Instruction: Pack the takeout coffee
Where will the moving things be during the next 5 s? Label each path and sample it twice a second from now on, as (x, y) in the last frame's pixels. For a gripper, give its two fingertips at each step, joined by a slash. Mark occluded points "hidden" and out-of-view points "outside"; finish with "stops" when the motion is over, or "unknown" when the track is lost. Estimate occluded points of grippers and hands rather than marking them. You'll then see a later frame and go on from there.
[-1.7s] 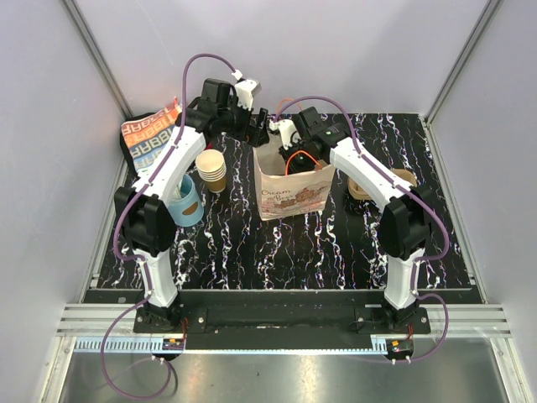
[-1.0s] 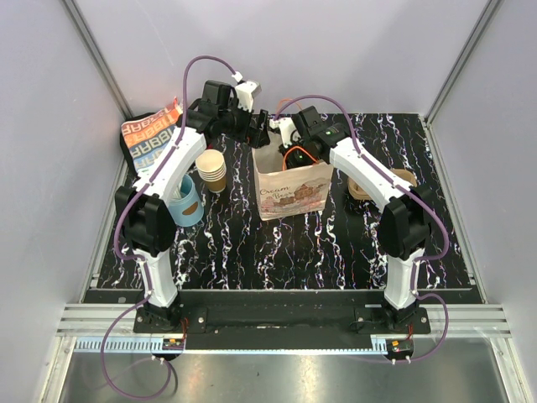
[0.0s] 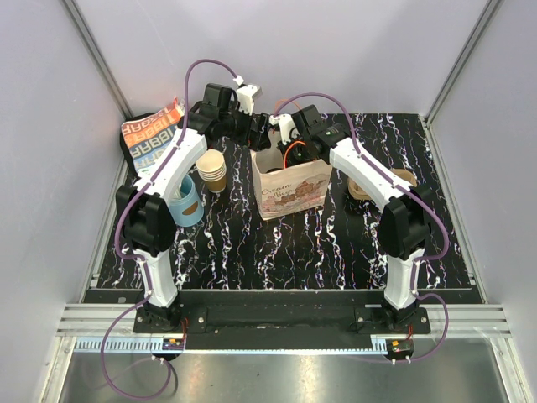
robot's left gripper: (248, 135)/(269, 144) (249, 136)/(270, 145) (249, 137)/(270, 146) (250, 137)/(270, 146) (250, 137)/(271, 146) (250, 136)/(270, 145) (249, 132)/(269, 141) (246, 129)/(268, 137) (238, 128)/(262, 134) stops

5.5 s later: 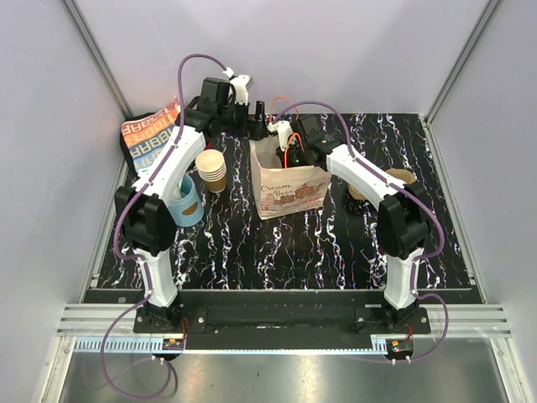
robot's left gripper: (243, 129)/(267, 134) (245, 130)/(269, 133) (245, 129)/(269, 132) (244, 124)/(267, 129) (236, 118)/(257, 124) stops
robot's right gripper: (285, 177)/(285, 177) (285, 177)/(285, 177) (284, 178)/(284, 178) (284, 178)/(284, 178) (284, 178)/(284, 178) (284, 177)/(284, 177) (284, 177)/(284, 177) (284, 177)/(284, 177) (283, 180)/(286, 178) (280, 183)/(289, 176) (278, 187)/(293, 175)

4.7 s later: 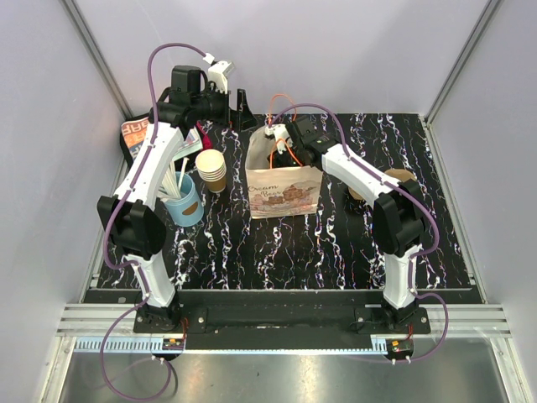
robot's left gripper: (236, 116)/(257, 123) (236, 116)/(257, 123) (236, 116)/(257, 123) (236, 116)/(257, 122) (231, 113)/(253, 122) (217, 116)/(239, 130) (188, 127)/(210, 147) (179, 156)/(200, 173) (178, 156)/(199, 172) (182, 161)/(194, 170) (186, 167)/(190, 169)
robot's right gripper: (279, 184)/(291, 175) (277, 188)/(294, 174) (279, 188)/(297, 172) (282, 183)/(299, 167) (286, 179)/(304, 162) (286, 158)/(306, 140) (299, 123)/(325, 103) (310, 126)/(338, 105) (312, 139)/(338, 118) stops

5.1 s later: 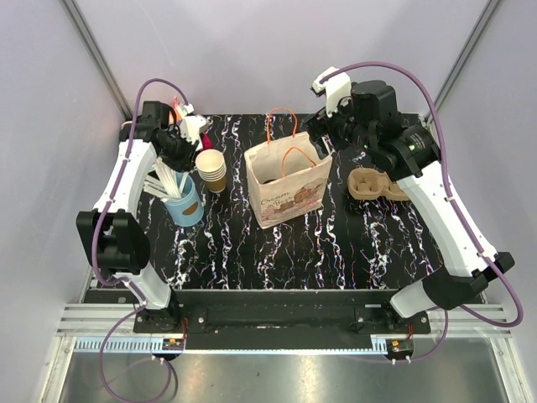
white wrapped straw: (174, 181) (174, 180) (180, 172) (189, 160) (212, 125) (256, 119) hidden hidden hidden hidden hidden
robot's left gripper: (187, 167)/(190, 169) (188, 167)/(189, 168) (189, 162)/(190, 162) (188, 138)/(188, 138) (201, 103)/(202, 104) (253, 90)/(255, 94) (295, 117)/(297, 120) (316, 142)/(317, 144) (315, 141)/(318, 150) (312, 123)/(323, 155) (261, 87)/(286, 117)
robot's right gripper: (312, 138)/(339, 118) (314, 138)/(341, 117) (315, 137)/(343, 116) (328, 126)/(360, 106) (377, 109)/(414, 99) (390, 119)/(426, 113) (388, 122)/(424, 116) (392, 130)/(429, 123) (396, 133)/(433, 126) (396, 134)/(433, 127) (393, 122)/(430, 115)

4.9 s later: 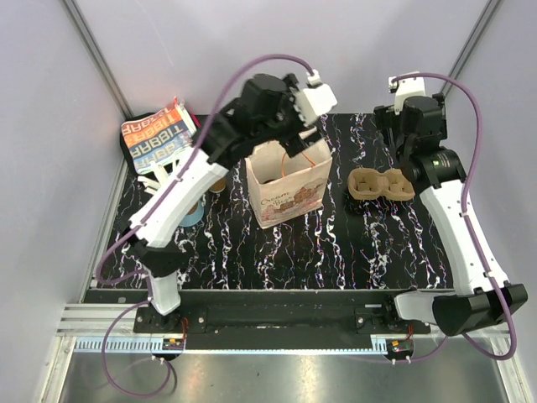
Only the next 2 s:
robot's left gripper: (290, 103)/(308, 135) (168, 80)/(204, 97) (132, 106)/(165, 114) (98, 99)/(137, 105) (69, 86)/(119, 94)
robot's right gripper: (394, 128)/(431, 121) (389, 111)/(427, 104) (386, 102)/(426, 92) (412, 87)/(461, 76) (408, 92)/(455, 81)

